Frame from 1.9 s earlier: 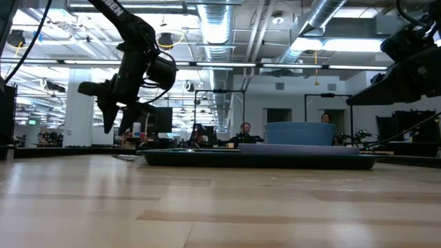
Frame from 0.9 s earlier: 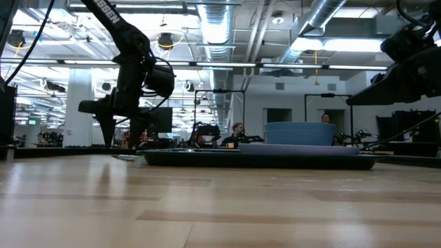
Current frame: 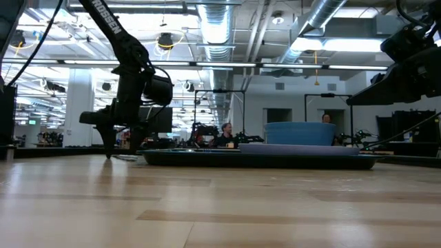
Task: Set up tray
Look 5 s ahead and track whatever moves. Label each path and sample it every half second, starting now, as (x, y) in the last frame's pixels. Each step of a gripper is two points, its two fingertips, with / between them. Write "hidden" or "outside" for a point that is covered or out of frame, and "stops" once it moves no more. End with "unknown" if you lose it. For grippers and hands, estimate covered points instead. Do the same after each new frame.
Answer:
knife with teal handle: (127, 158) (127, 158) (129, 157) (131, 157) (131, 156) (132, 153) (137, 138) (154, 122) (176, 139) (180, 151) (180, 151)
robot's left gripper: (111, 160)/(130, 160) (111, 162)/(130, 163) (117, 163)/(127, 163) (120, 162)/(124, 162) (121, 162)/(121, 162) (129, 151)/(129, 151) (123, 134)/(123, 134) (148, 110)/(148, 110) (187, 104)/(187, 104) (179, 114)/(180, 114) (166, 136)/(176, 135)

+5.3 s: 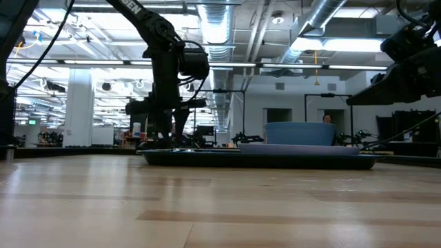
knife with teal handle: (180, 151) (180, 151) (180, 151) (185, 149) (190, 150) (194, 150) (198, 151) (200, 151) (203, 151) stops
robot's left gripper: (169, 142)/(178, 140) (172, 158)/(182, 156) (174, 158)/(180, 157) (176, 158)/(178, 157) (172, 141)/(174, 141) (207, 122)/(209, 122) (213, 152)/(214, 152) (215, 155)/(217, 154) (213, 155)/(215, 155) (212, 156)/(217, 155) (209, 156)/(218, 155)

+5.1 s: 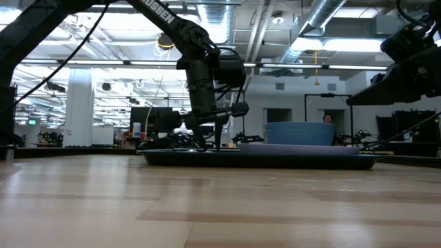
robot's left gripper: (209, 155)/(217, 154) (182, 115)/(190, 115) (125, 72)/(132, 74) (121, 81)/(128, 83) (183, 50)/(190, 50) (192, 38)/(196, 34) (146, 31)/(146, 25) (132, 58)/(130, 54) (121, 68)/(119, 63) (118, 82)/(116, 78) (118, 83)/(116, 78)

